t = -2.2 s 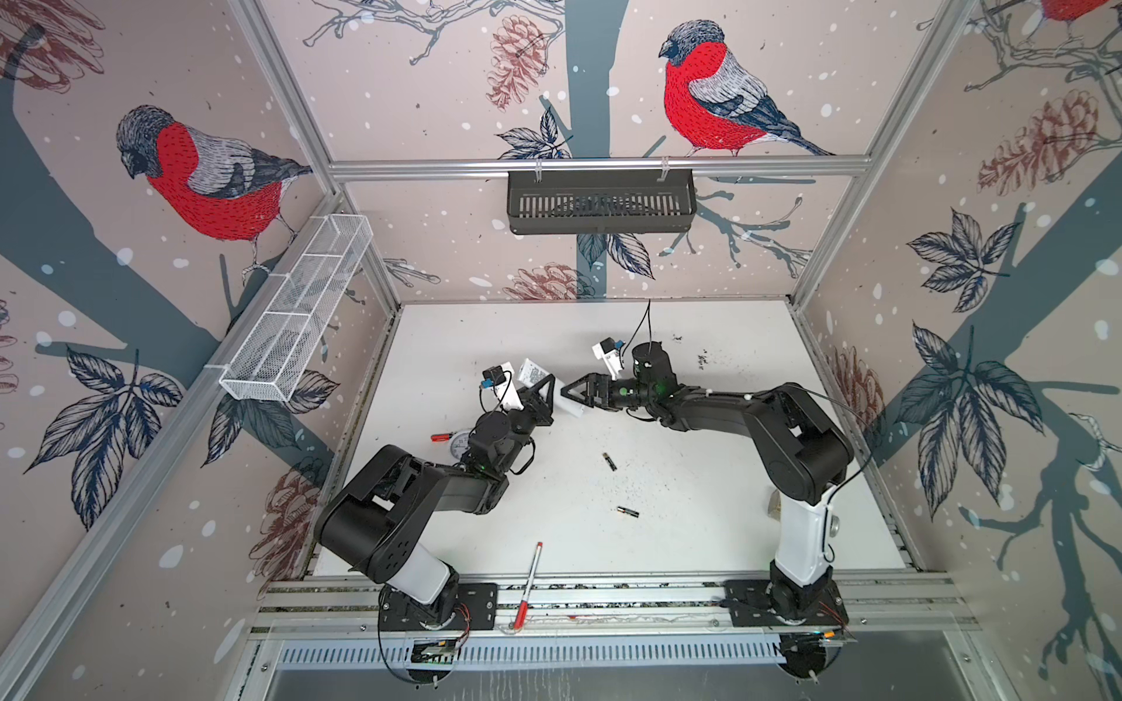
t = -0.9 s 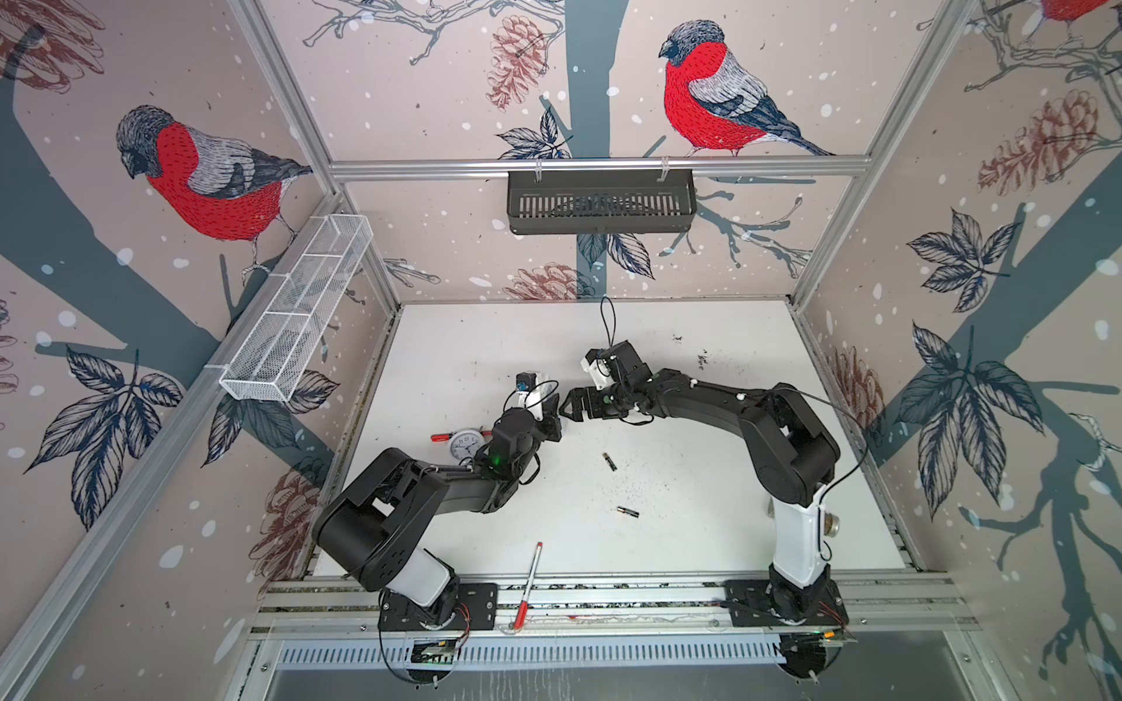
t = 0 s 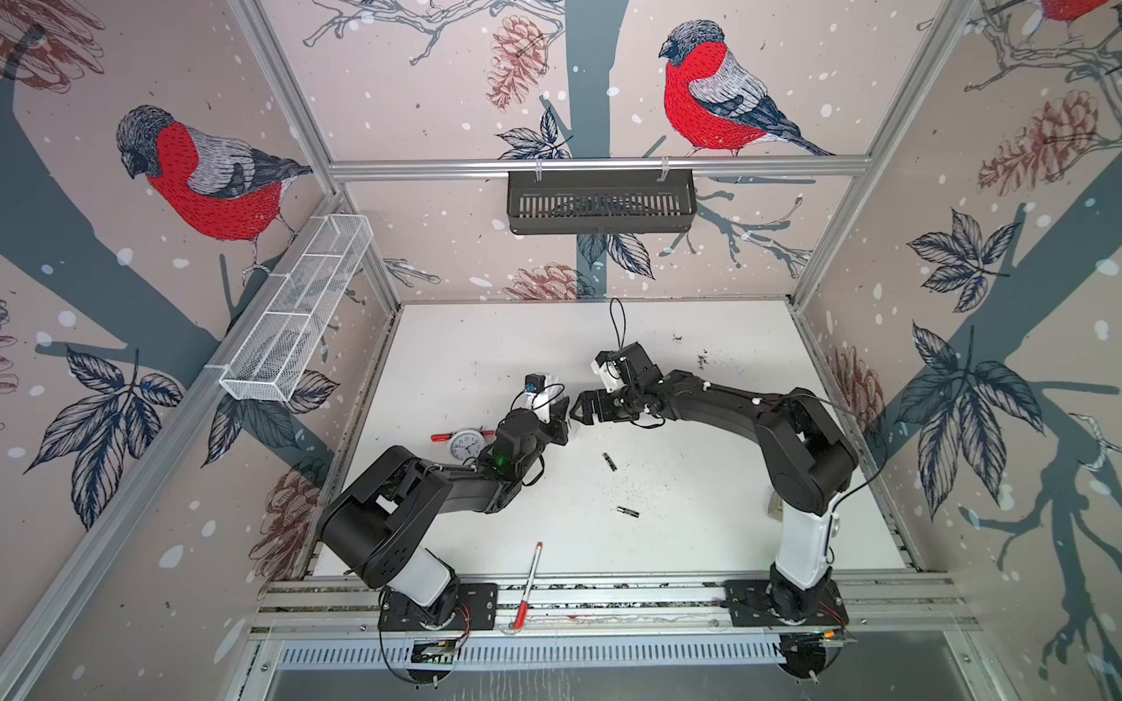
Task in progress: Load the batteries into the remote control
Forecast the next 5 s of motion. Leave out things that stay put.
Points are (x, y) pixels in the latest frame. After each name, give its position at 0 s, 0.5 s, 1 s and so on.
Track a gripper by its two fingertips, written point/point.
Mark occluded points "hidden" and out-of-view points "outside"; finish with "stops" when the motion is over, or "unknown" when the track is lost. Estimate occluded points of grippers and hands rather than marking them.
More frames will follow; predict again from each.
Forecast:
white remote control: (564, 412) (568, 412) (568, 406) (571, 400) (575, 394) (576, 391) (572, 383) (567, 378) (563, 377) (560, 388) (557, 400)
robot's left gripper: (561, 397)/(568, 398) (562, 396)/(570, 397) (563, 392)/(571, 394) (566, 388)/(573, 389) (576, 381)/(583, 383) (576, 378)/(583, 381) (570, 369)/(577, 371) (566, 366)/(573, 368) (562, 366)/(568, 366) (543, 374)/(550, 374) (549, 393)/(556, 393)
robot's right gripper: (574, 412)/(604, 410) (578, 412)/(610, 410) (580, 405)/(611, 402) (588, 406)/(617, 397) (595, 404)/(620, 387) (594, 398)/(618, 382) (589, 391)/(604, 389) (585, 385)/(597, 385) (576, 387)/(586, 387) (554, 392)/(571, 398) (559, 412)/(583, 415)

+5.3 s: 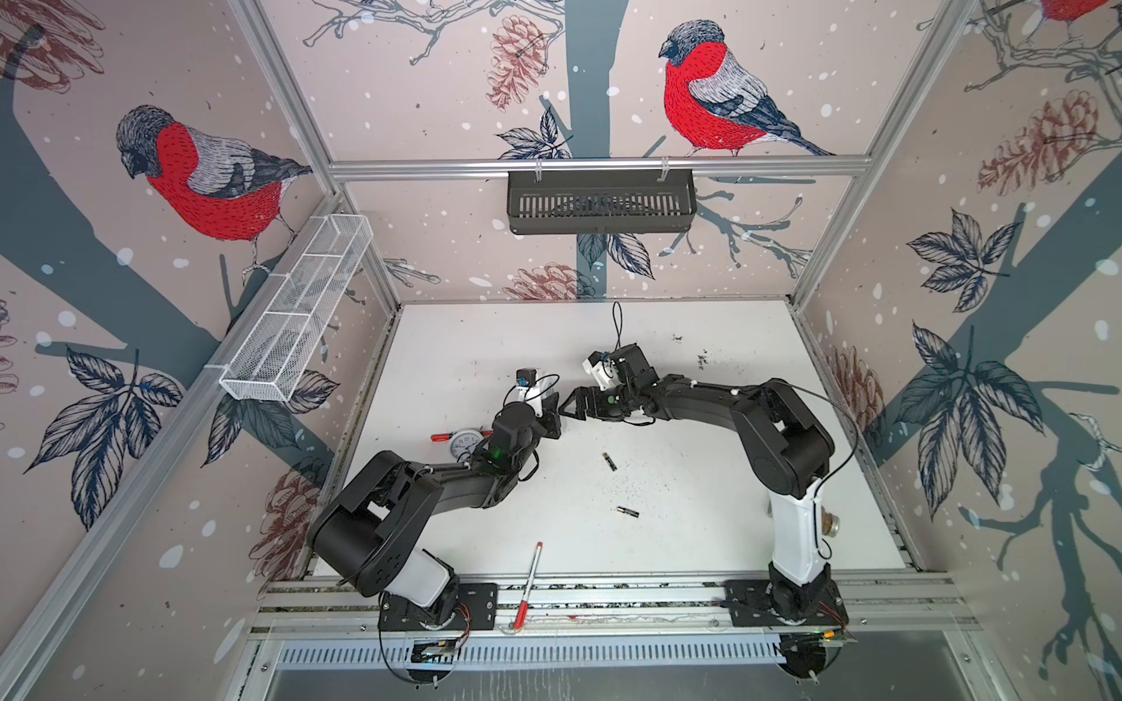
white remote control: (556, 407) (564, 409) (571, 407) (573, 395) (563, 386) (552, 391) (545, 394) (539, 394) stops
robot's left gripper: (553, 393)/(560, 394) (564, 398)/(571, 400) (572, 394)/(579, 396) (573, 387)/(580, 390) (563, 370)/(570, 371) (545, 382)/(552, 382) (544, 386)/(551, 387) (532, 384)/(539, 385) stops
robot's right gripper: (563, 413)/(588, 414) (576, 413)/(602, 414) (593, 411)/(622, 412) (603, 406)/(635, 406) (606, 439)/(634, 427) (608, 463)/(628, 451) (610, 481)/(628, 466) (609, 468)/(621, 458) (618, 500)/(633, 488) (602, 510)/(620, 501) (601, 529)/(617, 518)

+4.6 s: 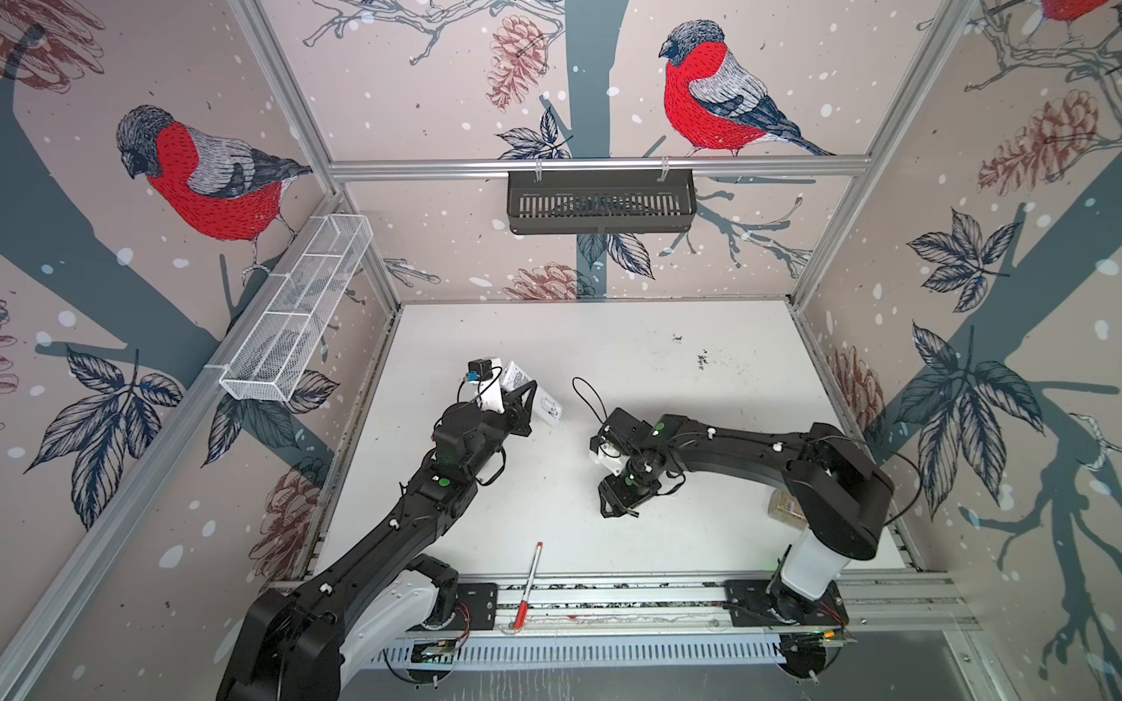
white remote control: (533, 393) (534, 393) (535, 393) (534, 391) (533, 389) (534, 390) (535, 390) (537, 393) (539, 402) (541, 415) (545, 429)
small black battery: (628, 512) hidden hidden hidden (612, 475) hidden hidden hidden hidden hidden hidden
robot's left gripper: (528, 382)/(535, 383) (527, 383)/(534, 384) (530, 382)/(537, 382) (528, 377)/(535, 377) (528, 378)/(535, 379) (527, 380)/(534, 381) (528, 379)/(535, 379) (531, 379)/(537, 380) (533, 384)/(540, 385) (536, 404)/(542, 404) (553, 425)/(559, 425)
robot's right gripper: (601, 513)/(620, 503) (603, 529)/(618, 517) (615, 528)/(633, 517) (607, 474)/(627, 466) (605, 468)/(634, 460) (605, 472)/(637, 464) (624, 479)/(645, 471) (633, 486)/(645, 481) (637, 485)/(643, 482) (628, 473)/(632, 470) (593, 470)/(596, 466)

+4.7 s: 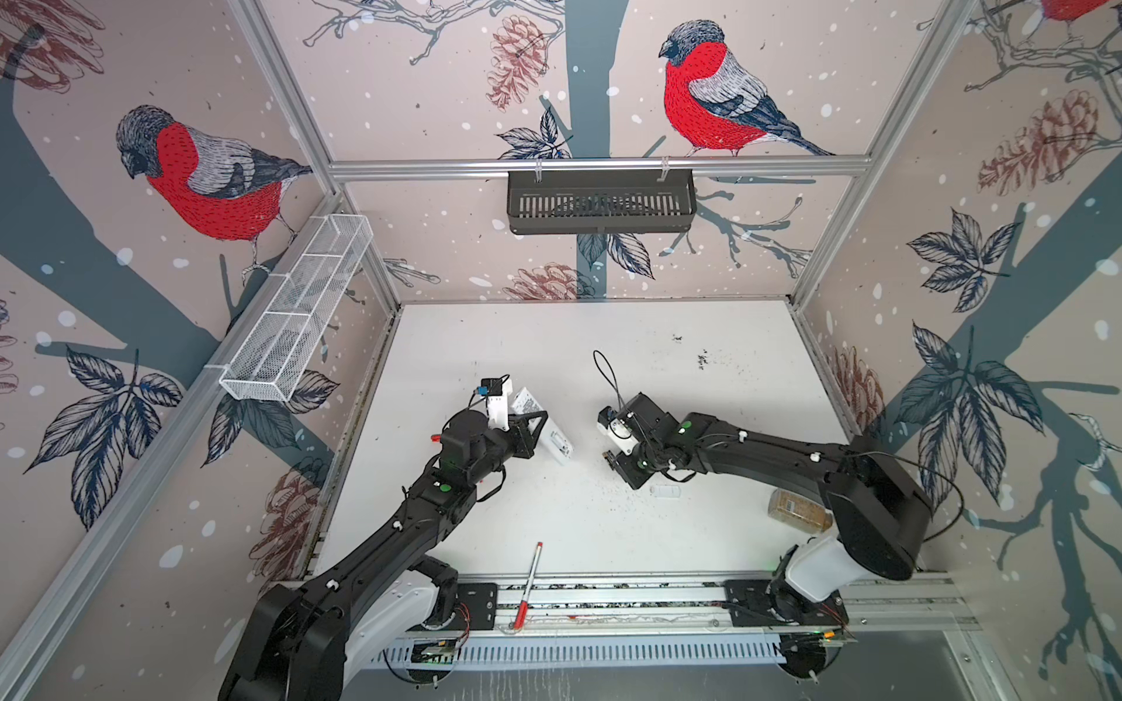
small black battery: hidden (577, 461) (574, 458) (570, 452) (568, 450) (563, 449) (559, 449) (556, 447) stops
robot's right gripper: (616, 469)/(619, 467) (590, 472)/(592, 468) (579, 468)/(583, 464) (581, 464)/(584, 461) (575, 457)/(578, 454) (574, 461)/(577, 458) (572, 462)/(574, 459) (571, 461)/(574, 458) stops

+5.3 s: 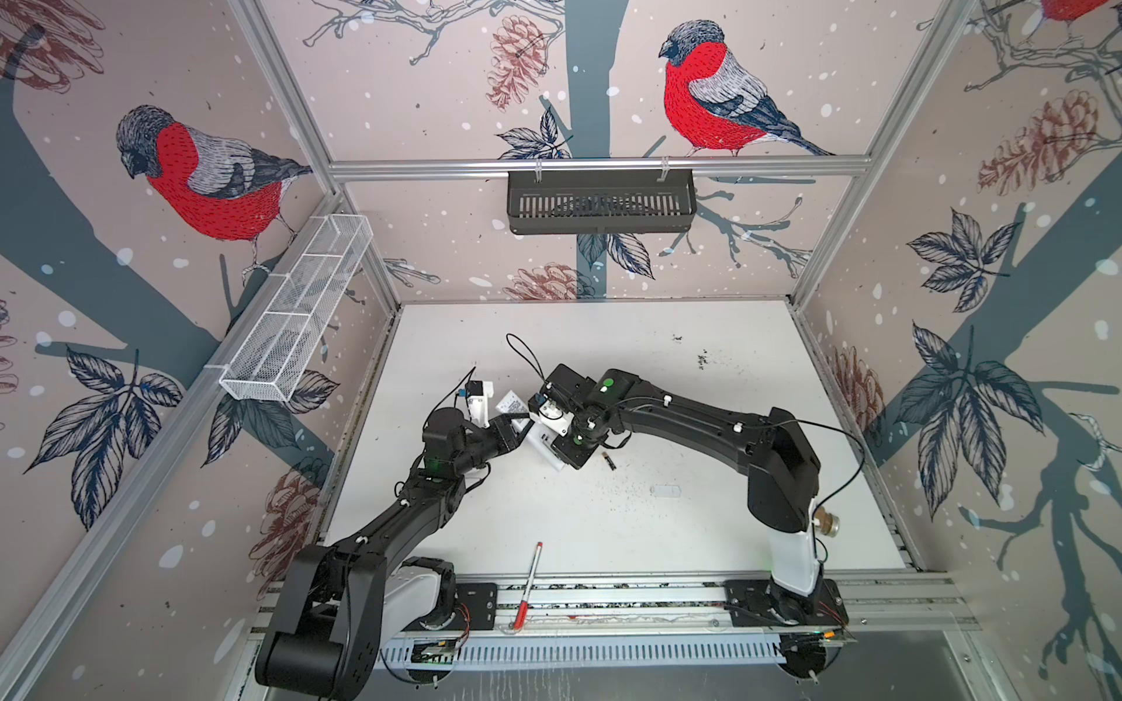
robot's right gripper: (562, 461)/(567, 455) (562, 457)/(566, 453) (557, 449)/(560, 446) (549, 444)/(552, 441) (550, 437)/(555, 432) (570, 434)/(585, 419) (566, 452)/(572, 439) (564, 457)/(566, 450) (561, 453)/(564, 447) (548, 449)/(555, 438) (552, 440)/(558, 433)

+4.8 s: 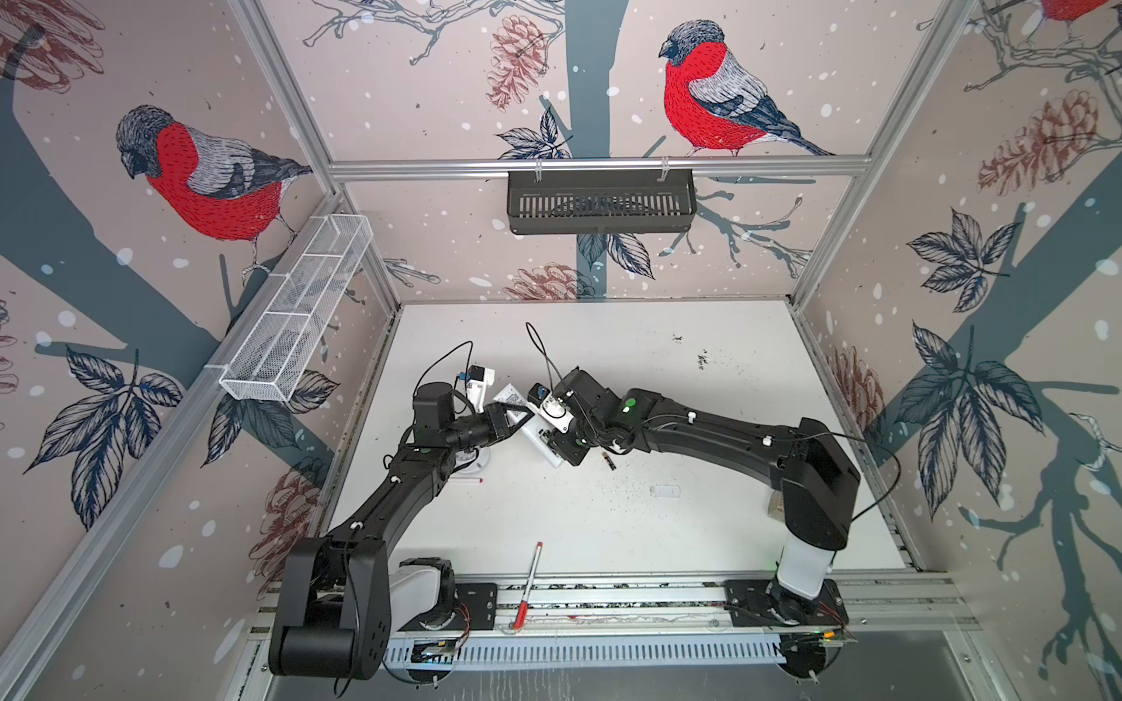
robot's right gripper: (550, 444)/(557, 435) (552, 438)/(556, 432) (581, 421)/(594, 410) (605, 406)/(619, 395) (610, 392)/(620, 385) (612, 389)/(618, 384) (620, 394)/(623, 392) (598, 409)/(600, 407) (560, 438)/(562, 434) (551, 442)/(553, 438) (549, 441)/(552, 438)

